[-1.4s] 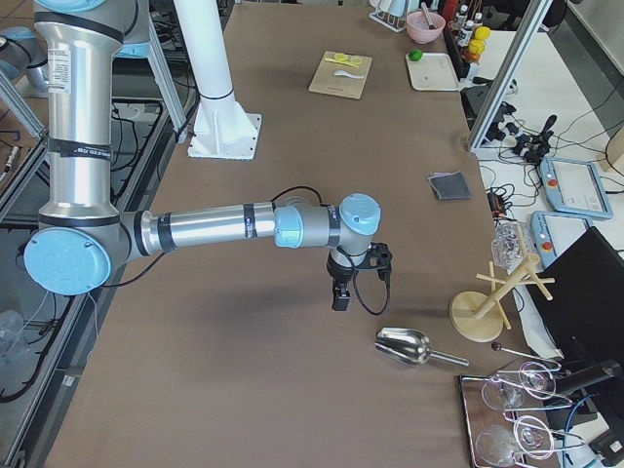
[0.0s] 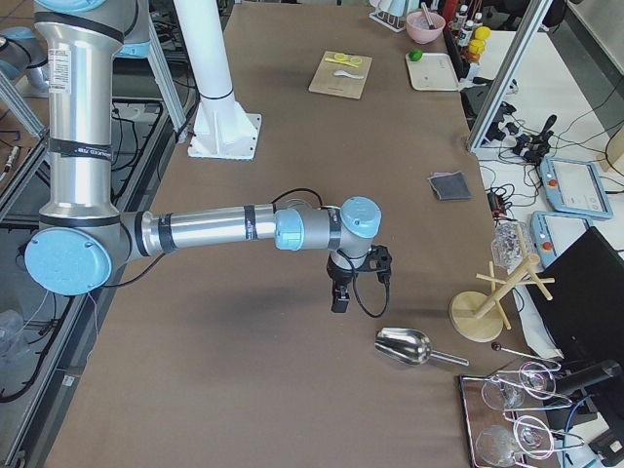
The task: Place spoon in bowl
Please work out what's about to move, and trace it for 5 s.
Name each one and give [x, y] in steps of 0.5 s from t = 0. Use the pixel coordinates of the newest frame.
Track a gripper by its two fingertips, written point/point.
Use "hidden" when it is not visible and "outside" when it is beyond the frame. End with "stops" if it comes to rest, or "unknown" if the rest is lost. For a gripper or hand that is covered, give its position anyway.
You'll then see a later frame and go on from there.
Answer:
robot's right gripper: [333, 278]/[335, 309] [336, 272]/[338, 302] [338, 266]/[341, 295] [346, 240]/[349, 267] [348, 235]/[351, 261] [339, 227]/[341, 251] [332, 226]/[334, 250] [328, 229]/[329, 247] [328, 232]/[328, 238] [326, 218]/[326, 219] [340, 182]/[340, 183]

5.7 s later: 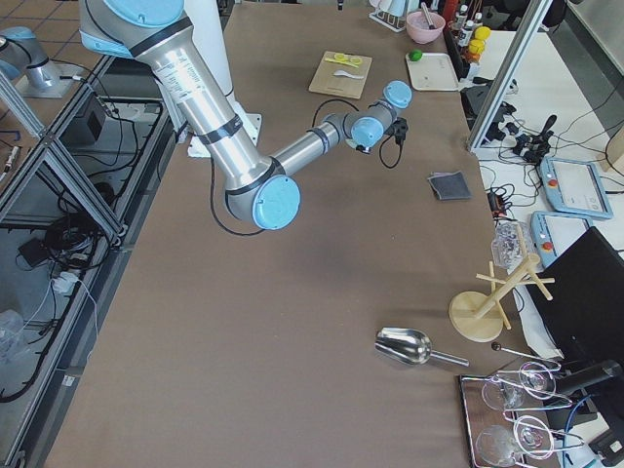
robot's left gripper: [339, 1]/[339, 9] [342, 2]/[342, 9] [345, 14]/[345, 19] [345, 33]/[346, 39] [343, 42]/[344, 48] [340, 48]/[341, 55] [340, 49]/[341, 56] [333, 60]/[334, 68] [329, 65]/[326, 74] [337, 56]/[331, 66] [342, 60]/[335, 70]
robot's right gripper: [358, 148]/[358, 149] [351, 139]/[351, 140] [338, 135]/[338, 136] [335, 138]/[335, 139] [334, 143]/[334, 144] [339, 141]/[339, 146] [346, 130]/[343, 148] [351, 128]/[347, 148] stops

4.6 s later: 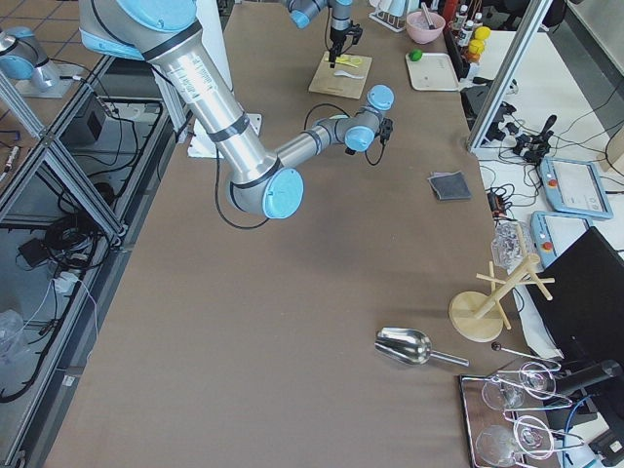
robot's left gripper: [338, 56]/[332, 66] [342, 60]/[336, 71] [344, 63]/[338, 74] [344, 65]/[338, 75] [344, 66]/[338, 76] [344, 67]/[338, 76] [344, 69]/[339, 77] [343, 73]/[341, 77] [343, 71]/[341, 75] [345, 64]/[343, 68] [343, 73]/[343, 77]
robot's right gripper: [352, 132]/[348, 151] [351, 133]/[346, 153] [351, 133]/[346, 153] [351, 133]/[346, 153] [355, 132]/[350, 153] [367, 134]/[360, 156] [375, 151]/[372, 174] [383, 164]/[383, 188] [386, 177]/[392, 199] [372, 207]/[385, 227] [358, 245]/[369, 269]

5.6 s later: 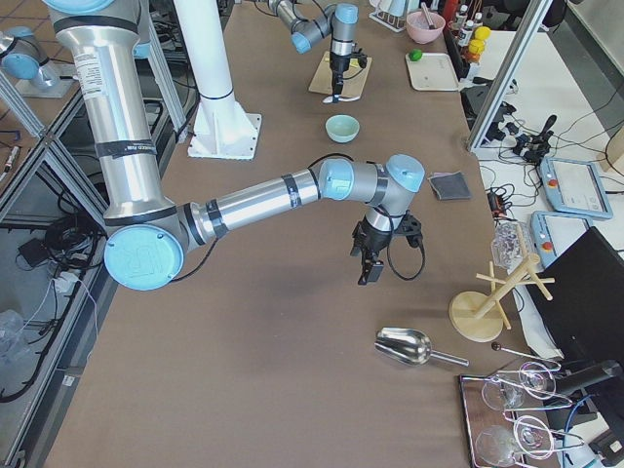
white spoon: [339, 99] [344, 106] [349, 113] [351, 119] [349, 124] stops
robot's left gripper: [334, 99]/[335, 102] [339, 111]/[340, 114] [342, 114]/[344, 117] [346, 118]/[347, 121] [342, 107]/[346, 115] [346, 80]/[350, 88] [357, 42]/[357, 53] [361, 9]/[361, 20] outside/[360, 3] outside outside
robot's right gripper: [354, 257]/[361, 283] [354, 256]/[361, 283] [354, 256]/[361, 283] [355, 257]/[362, 285] [355, 258]/[361, 286] [349, 264]/[354, 294] [341, 272]/[343, 304] [342, 272]/[344, 304] [341, 273]/[342, 305] [339, 279]/[338, 312] [320, 291]/[316, 325]

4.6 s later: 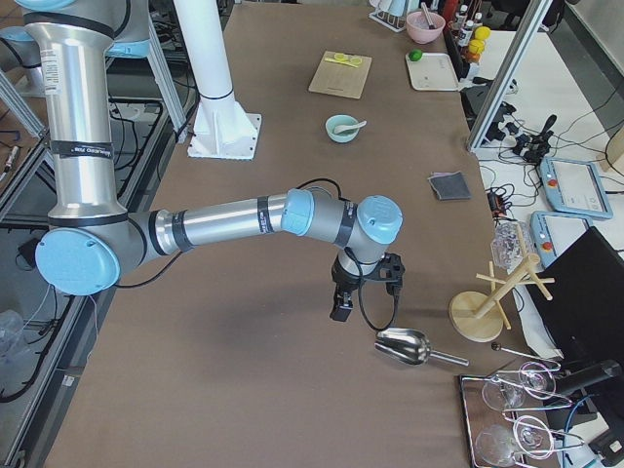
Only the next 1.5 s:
robot's right gripper: [335, 283]/[334, 316] [318, 291]/[313, 325] [323, 303]/[321, 337] [328, 305]/[328, 340]

